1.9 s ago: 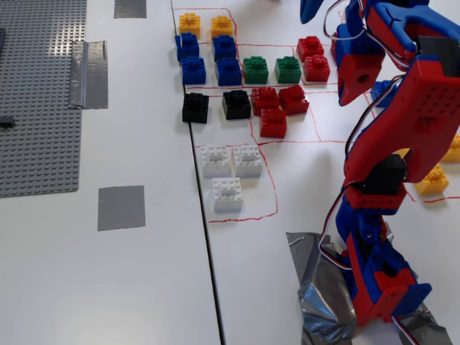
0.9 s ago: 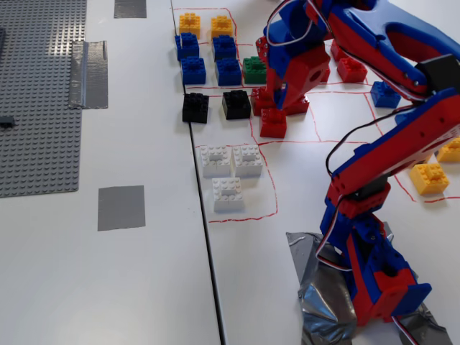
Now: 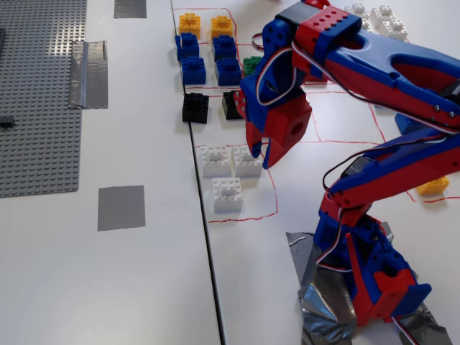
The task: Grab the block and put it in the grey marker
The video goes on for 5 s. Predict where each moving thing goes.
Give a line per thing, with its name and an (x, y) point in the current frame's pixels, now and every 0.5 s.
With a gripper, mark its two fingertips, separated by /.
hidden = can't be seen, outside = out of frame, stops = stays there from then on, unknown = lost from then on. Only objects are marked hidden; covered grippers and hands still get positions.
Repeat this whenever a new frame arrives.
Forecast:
white lego block: (227, 193) (227, 193) (227, 193) (227, 193) (228, 195) (227, 196) (224, 197) (215, 190) (198, 173) (177, 170) (156, 168)
red and blue gripper: (255, 157)/(266, 168) (220, 134)/(250, 179) (214, 153)/(246, 200) (220, 167)/(244, 212) (219, 169)/(239, 213) (222, 175)/(235, 213) (224, 181)/(234, 211) (215, 173)/(227, 203) (195, 158)/(211, 186) (167, 160)/(192, 180) (140, 161)/(174, 174)

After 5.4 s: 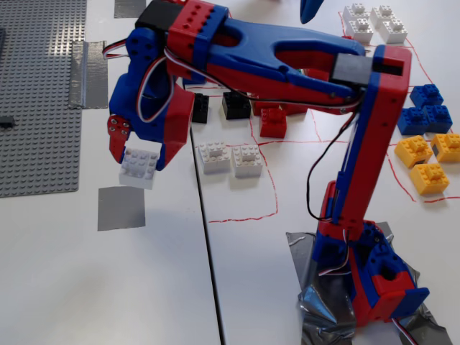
white lego block: (139, 165) (132, 184) (133, 203) (129, 205) stops
red and blue gripper: (118, 162)/(159, 170) (113, 183)/(152, 187) (116, 201)/(153, 203) (104, 200)/(148, 203) (100, 181)/(146, 187) (128, 147)/(151, 152) (169, 108)/(176, 112) (229, 72)/(234, 77) (276, 66)/(280, 71) (305, 78)/(307, 84) (328, 88)/(329, 93)

